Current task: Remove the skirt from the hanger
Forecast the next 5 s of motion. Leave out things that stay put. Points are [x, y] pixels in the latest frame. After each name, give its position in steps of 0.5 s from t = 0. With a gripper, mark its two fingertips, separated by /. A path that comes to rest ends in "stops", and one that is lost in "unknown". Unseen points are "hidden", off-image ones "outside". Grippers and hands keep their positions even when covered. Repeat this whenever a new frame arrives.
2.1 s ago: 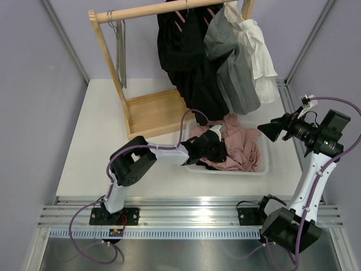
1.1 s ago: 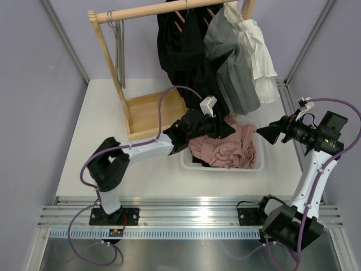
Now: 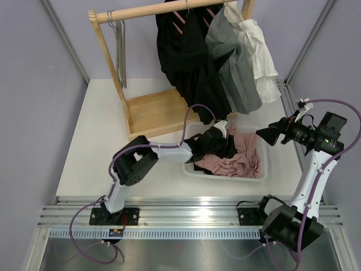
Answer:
black skirt: [191, 60] [191, 61] [191, 61] [191, 61] [191, 61] [191, 61] [193, 61] [195, 62] [196, 63] stops
robot's left gripper: [228, 151]/[238, 153] [228, 132]/[240, 142] [195, 72]/[212, 74] [176, 41]/[186, 36] [171, 31]/[179, 22] [167, 26]/[173, 19] [177, 33]/[184, 24] [184, 31]/[190, 21] [189, 32]/[193, 22] [192, 30]/[195, 20] [194, 30]/[197, 19]
robot's right gripper: [257, 131]/[269, 125] [257, 132]/[269, 125] [256, 134]/[268, 126] [255, 135]/[266, 127] [254, 137]/[265, 128] stops

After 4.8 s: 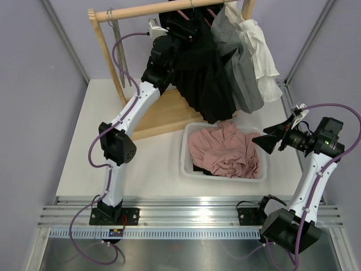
black skirt: [198, 62] [199, 62] [198, 61] [195, 61] [193, 65] [189, 76] [184, 99] [186, 117] [190, 127] stops
pink hanger: [186, 21] [187, 21] [187, 21] [187, 22] [185, 26] [182, 37] [182, 63] [186, 90] [191, 104] stops
robot's left gripper: [193, 30]/[197, 19] [197, 24]/[198, 19] [197, 22]/[198, 19] [196, 21]/[197, 18] [195, 32]/[196, 30] [192, 46]/[193, 43] [191, 74]/[192, 72] [193, 108]/[194, 107] [201, 116]/[203, 116] stops
robot's right gripper: [253, 139]/[264, 130] [253, 139]/[264, 130] [253, 139]/[263, 130] [253, 139]/[263, 129] [253, 139]/[263, 129] [253, 139]/[263, 129] [246, 141]/[255, 128] [213, 116]/[221, 100] [198, 107]/[209, 98] [201, 106]/[210, 102] [202, 107]/[205, 105]

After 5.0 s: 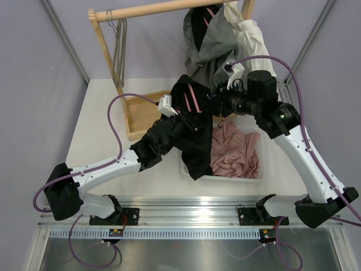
black skirt: [192, 127] [196, 119] [198, 117] [196, 133] [196, 142] [196, 147] [193, 150] [192, 151] [192, 155] stops
pink hanger: [193, 103] [198, 100] [202, 102] [201, 125] [203, 135] [203, 140] [203, 145] [201, 150] [199, 150] [202, 146] [200, 140]
robot's left gripper: [203, 114]/[205, 113] [200, 112]/[208, 109] [178, 112]/[191, 114] [158, 118]/[177, 124] [160, 120]/[176, 125] [165, 112]/[166, 112] [161, 108]/[161, 109] [164, 114]/[165, 114] [172, 118]/[172, 118] [167, 127]/[167, 127] [166, 143]/[166, 143]
robot's right gripper: [203, 106]/[205, 105] [208, 100]/[208, 100] [214, 94]/[214, 94] [213, 116]/[213, 116] [212, 124]/[212, 124] [213, 130]/[213, 130] [216, 138]/[216, 138] [213, 148]/[213, 148] [209, 152]/[209, 152] [215, 149]/[215, 149] [222, 138]/[222, 138]

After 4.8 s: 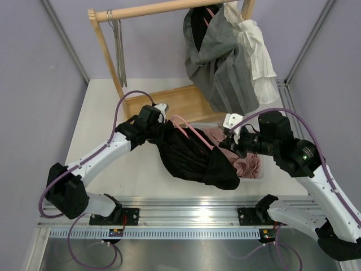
black skirt: [193, 156] [193, 154] [192, 158] [184, 162] [174, 167] [169, 168] stops
pink hanger: [204, 144] [191, 132] [170, 105] [174, 97] [187, 99] [202, 127] [212, 142] [212, 142] [209, 143] [207, 147] [200, 147]
robot's left gripper: [166, 139]/[166, 139] [171, 147]/[172, 147] [173, 153]/[173, 153] [139, 147]/[140, 147] [145, 146]/[162, 148] [140, 138]/[158, 147] [166, 128]/[177, 147] [177, 132]/[183, 153] [180, 140]/[181, 142] [176, 145]/[176, 146] [168, 151]/[168, 152]
robot's right gripper: [220, 144]/[220, 144] [209, 126]/[209, 126] [189, 97]/[189, 97] [201, 81]/[201, 81] [208, 98]/[208, 98] [213, 120]/[213, 120] [227, 137]/[227, 137] [223, 135]/[223, 135] [222, 137]/[222, 137] [221, 142]/[219, 131] [226, 144]/[226, 120]

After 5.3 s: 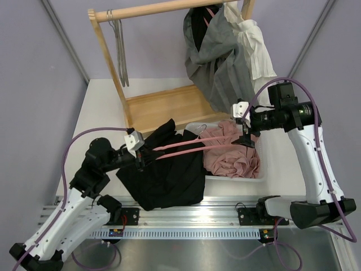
pink hanger: [196, 146] [192, 146] [192, 145] [192, 141] [190, 125] [186, 98] [172, 59] [157, 34] [147, 29] [140, 27] [142, 32]
robot's left gripper: [164, 151]/[165, 152] [161, 154]/[162, 154] [162, 152]/[162, 153] [163, 149]/[163, 150] [150, 131]/[163, 147] [128, 129]/[147, 141] [124, 136]/[143, 145] [126, 139]/[144, 146] [128, 140]/[146, 147] stops
robot's right gripper: [232, 142]/[231, 119] [228, 145]/[225, 123] [225, 141]/[224, 131] [225, 137]/[225, 137] [226, 134]/[226, 134] [223, 117]/[223, 117] [201, 79]/[201, 79] [178, 61]/[178, 61] [164, 60]/[164, 60] [158, 59]/[158, 59] [153, 64]/[158, 62]

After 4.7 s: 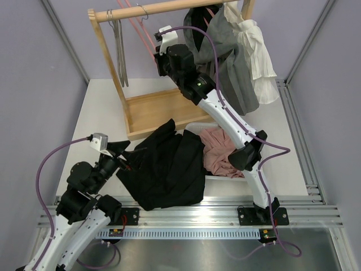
black skirt: [166, 168] [166, 168] [166, 168] [167, 168] [168, 168] [167, 169] [165, 169] [165, 169] [166, 169] [169, 169] [177, 153]
pink hanger: [139, 27] [144, 35] [150, 43] [149, 45] [146, 45] stops
white plastic basket: [224, 152] [224, 152] [224, 152] [224, 152] [223, 153] [224, 161] [225, 167] stops
pink garment: [226, 151] [226, 151] [226, 151] [225, 152] [225, 153] [230, 162] [233, 167] stops
robot's left gripper: [130, 141]/[147, 148] [131, 142]/[147, 148] [139, 144]/[155, 150] [155, 153]/[172, 156] [170, 161]/[186, 167] [176, 166]/[182, 168] [176, 155]/[185, 158] [162, 160]/[176, 171] [163, 176]/[175, 183] [169, 180]/[170, 181] [180, 133]/[180, 133]
robot's right gripper: [157, 59]/[157, 59] [152, 67]/[160, 63] [154, 70]/[171, 50] [191, 116]/[201, 91] [222, 144]/[232, 122] [224, 147]/[234, 127] [224, 148]/[234, 128] [225, 150]/[234, 130] [225, 149]/[234, 130] [225, 150]/[234, 131] [228, 148]/[238, 129]

